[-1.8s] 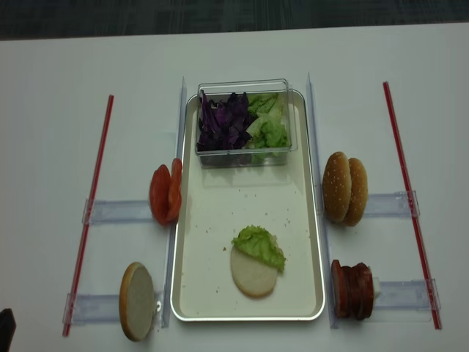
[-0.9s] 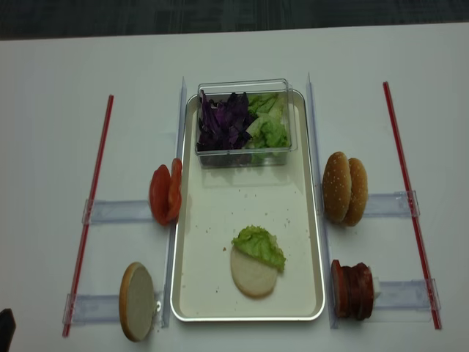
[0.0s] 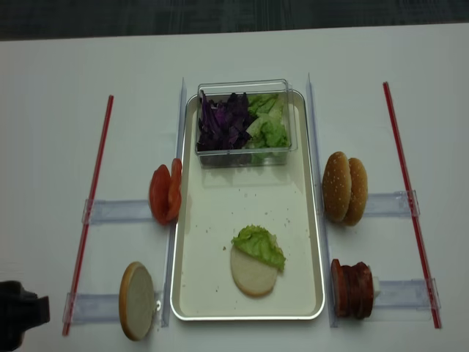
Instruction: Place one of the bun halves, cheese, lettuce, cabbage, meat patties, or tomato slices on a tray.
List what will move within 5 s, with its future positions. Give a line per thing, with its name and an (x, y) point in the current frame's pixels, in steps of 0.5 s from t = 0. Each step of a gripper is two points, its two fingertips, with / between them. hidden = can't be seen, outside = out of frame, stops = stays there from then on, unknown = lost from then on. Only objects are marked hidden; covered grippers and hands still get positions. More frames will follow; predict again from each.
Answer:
black robot gripper: (15, 345)/(37, 317) (8, 280)/(45, 272) (34, 239)/(70, 235) (73, 201)/(108, 199) (114, 170)/(147, 171) (148, 174)/(178, 177) (167, 182)/(196, 187) (165, 185)/(194, 191) (162, 187)/(191, 193) (162, 189)/(188, 195) (166, 191)/(183, 196)

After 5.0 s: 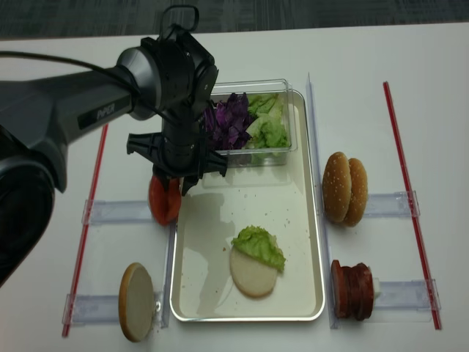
overlapping red tomato slices: (174, 190) (173, 191) (173, 191) (174, 181) (188, 177) (219, 194) (251, 232) (273, 256) (277, 255) (271, 248) (266, 251)
black robot gripper: (166, 191)/(183, 196) (171, 191)/(179, 193) (171, 190)/(178, 192) (173, 178)/(179, 181) (186, 172)/(192, 175) (216, 192)/(222, 195) (248, 228)/(253, 232) (270, 255)/(275, 258) (274, 256)/(279, 258) (270, 248)/(274, 250) (264, 251)/(268, 253)

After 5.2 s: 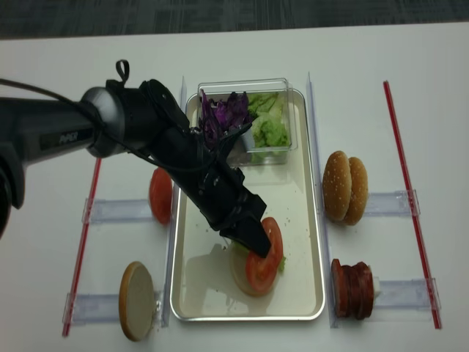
overlapping red tomato slices: (265, 254) (262, 256) (259, 252) (258, 251) (259, 254) (256, 255) (254, 256) (254, 257) (255, 258) (254, 260) (253, 262)
black robot gripper: (262, 254)/(266, 256) (260, 255)/(264, 257) (256, 251)/(261, 254) (255, 251)/(260, 253) (254, 253)/(259, 256) (248, 253)/(255, 257) (243, 253)/(259, 257) (240, 253)/(263, 259) (242, 254)/(266, 261) (240, 255)/(265, 262) (238, 255)/(264, 264)

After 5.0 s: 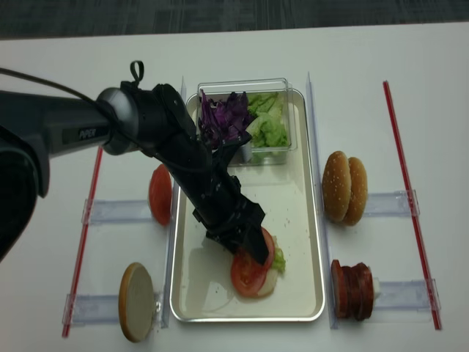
black robot gripper: (237, 255)/(264, 264) (236, 253)/(260, 261) (233, 247)/(256, 255) (224, 226)/(247, 234) (207, 178)/(232, 185) (152, 141)/(178, 143) (104, 135)/(133, 135) (77, 174)/(109, 176) (48, 269)/(84, 266) (36, 330)/(76, 333) (22, 306)/(62, 317)

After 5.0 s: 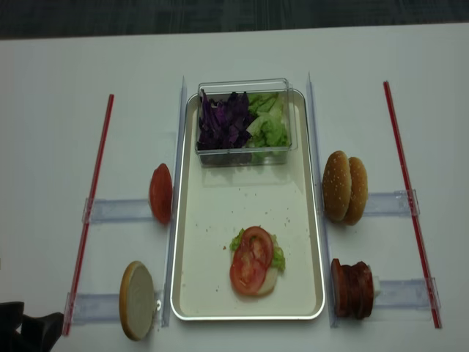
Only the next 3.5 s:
black robot gripper: (20, 304)/(61, 315) (4, 307)/(44, 308) (2, 324)/(26, 307) (12, 310)/(18, 309) stops

